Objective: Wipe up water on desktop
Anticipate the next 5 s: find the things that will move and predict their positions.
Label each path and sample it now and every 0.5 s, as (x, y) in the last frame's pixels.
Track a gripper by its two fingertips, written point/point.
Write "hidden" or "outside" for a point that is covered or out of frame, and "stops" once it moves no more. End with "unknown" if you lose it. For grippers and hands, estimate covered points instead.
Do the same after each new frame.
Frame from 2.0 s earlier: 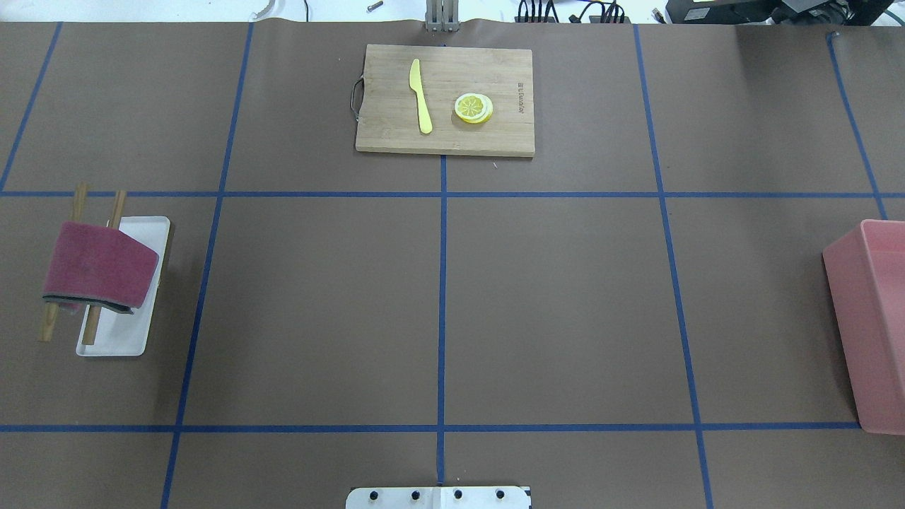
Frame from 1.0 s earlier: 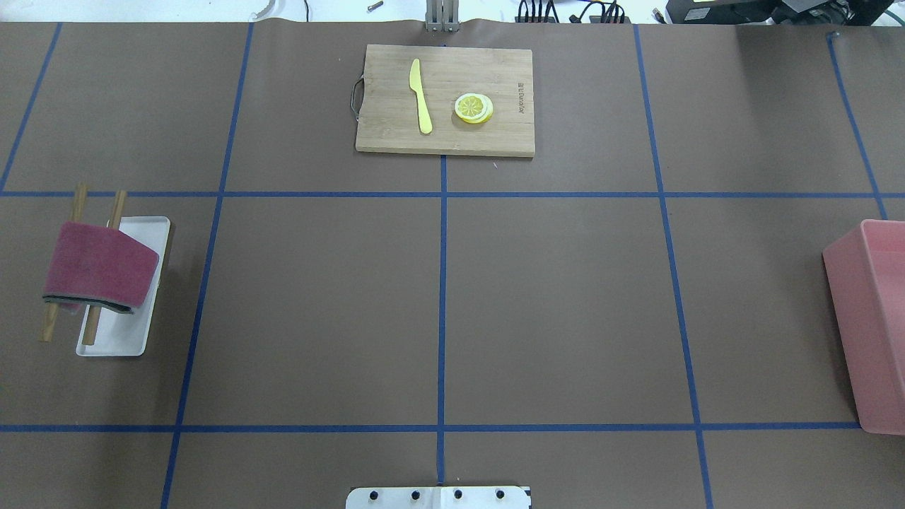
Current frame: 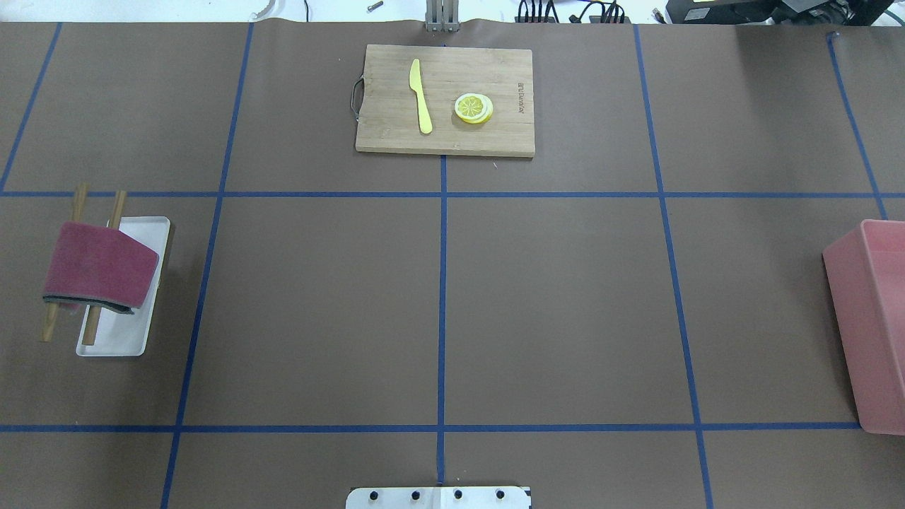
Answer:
robot's left gripper: outside outside outside outside (14, 241)/(59, 230) (37, 238)/(75, 230) (54, 244)/(79, 239) (64, 243)/(76, 241) stops
robot's right gripper: outside outside outside (899, 187)/outside (874, 192)/outside stops

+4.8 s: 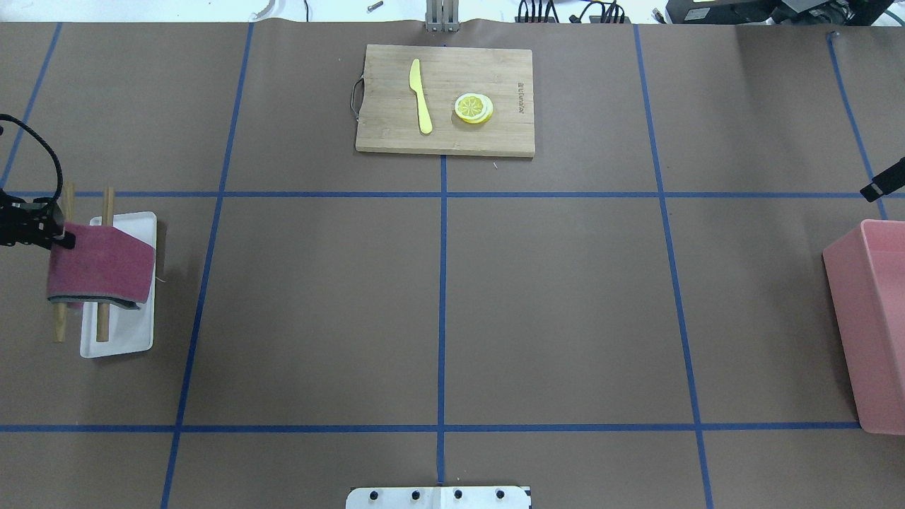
pink cloth: (100, 264) (100, 265) (98, 268) (98, 269) (98, 266) (94, 264) (117, 243) (260, 201) (351, 185) (401, 184) (429, 188)
robot's left gripper: (60, 243)/(72, 241) (60, 244)/(72, 242) (58, 246)/(71, 243) (48, 248)/(76, 242) (59, 245)/(66, 243) (61, 241)/(63, 240) (99, 211)/(101, 210) (239, 154)/(240, 153) (342, 152)/(344, 151) (400, 145)/(402, 144) (422, 156)/(423, 154)
robot's right gripper: (868, 195)/outside (868, 196)/outside (869, 198)/outside (870, 199)/outside (870, 199)/outside (866, 197)/outside (775, 174)/(816, 149) (683, 180)/(718, 149) (585, 204)/(620, 166) (488, 243)/(530, 205) (468, 232)/(512, 192)

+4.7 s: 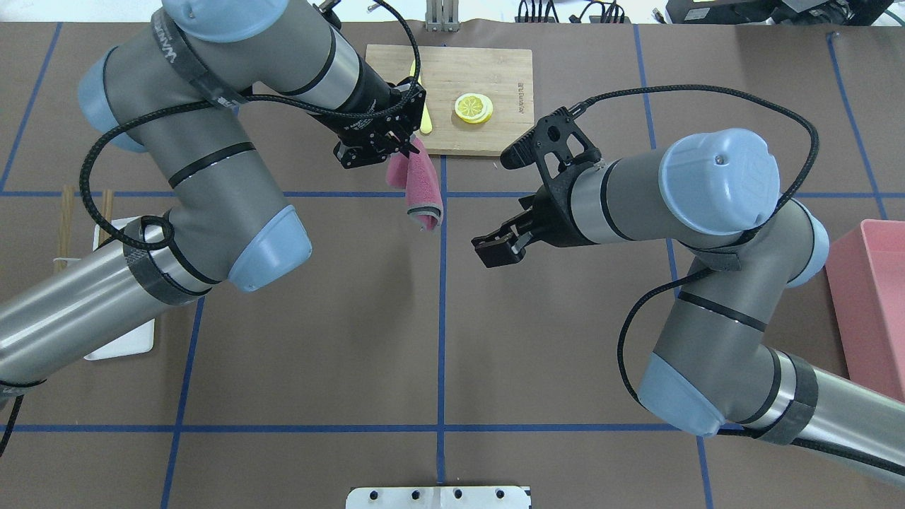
pink cloth: (417, 184) (434, 190) (452, 196) (462, 200) (465, 202) (462, 198) (465, 214) (493, 260) (566, 274) (658, 269) (585, 283)
robot's left gripper: (408, 149)/(410, 147) (427, 158)/(428, 156) (444, 162)/(445, 160) (450, 164)/(452, 162) (455, 165)/(456, 163) (453, 166)/(457, 161) (391, 152)/(420, 108) (301, 134)/(338, 75) (285, 123)/(322, 64) (239, 123)/(276, 66) (187, 133)/(229, 86)
robot's right gripper: (479, 244)/(521, 205) (463, 227)/(509, 188) (448, 233)/(493, 193) (447, 232)/(491, 193) (454, 223)/(482, 200) (468, 212)/(471, 210) (473, 237)/(476, 236) (487, 276)/(490, 276) (580, 282)/(583, 282) (674, 267)/(677, 266) (570, 277)/(573, 277)

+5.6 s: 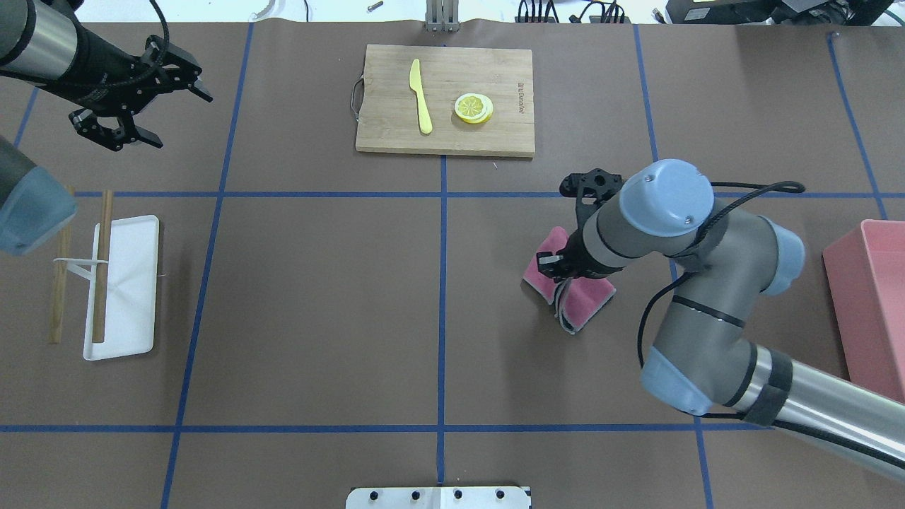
pink cloth: (568, 283) (662, 268) (645, 280) (584, 288) (572, 285) (669, 257) (777, 231) (864, 236) (902, 250) hidden (898, 328)
robot's left gripper: (161, 138)/(206, 96) (155, 138)/(201, 97) (120, 141)/(168, 105) (100, 139)/(150, 105) (76, 137)/(128, 106) (65, 138)/(117, 108) (28, 143)/(83, 117) (19, 148)/(74, 123) (19, 148)/(74, 123) (17, 147)/(73, 122) (5, 152)/(62, 127)
robot's right gripper: (556, 277)/(559, 277) (675, 264)/(678, 264) (641, 278)/(644, 278) (532, 293)/(535, 293) (564, 278)/(567, 278) (669, 263)/(672, 263) (779, 228)/(782, 228) outside outside outside outside

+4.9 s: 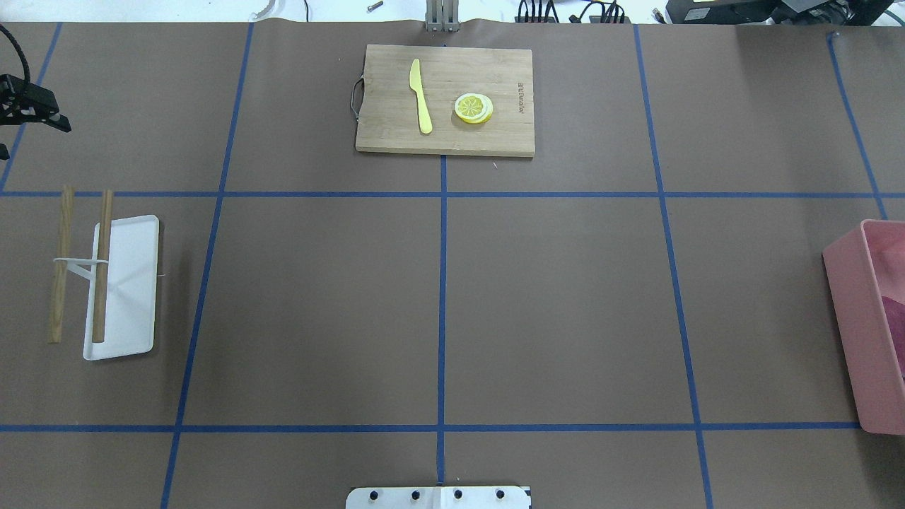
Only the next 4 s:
robot's left gripper: (7, 151)/(63, 126) outside/(46, 146) outside outside outside outside outside outside outside

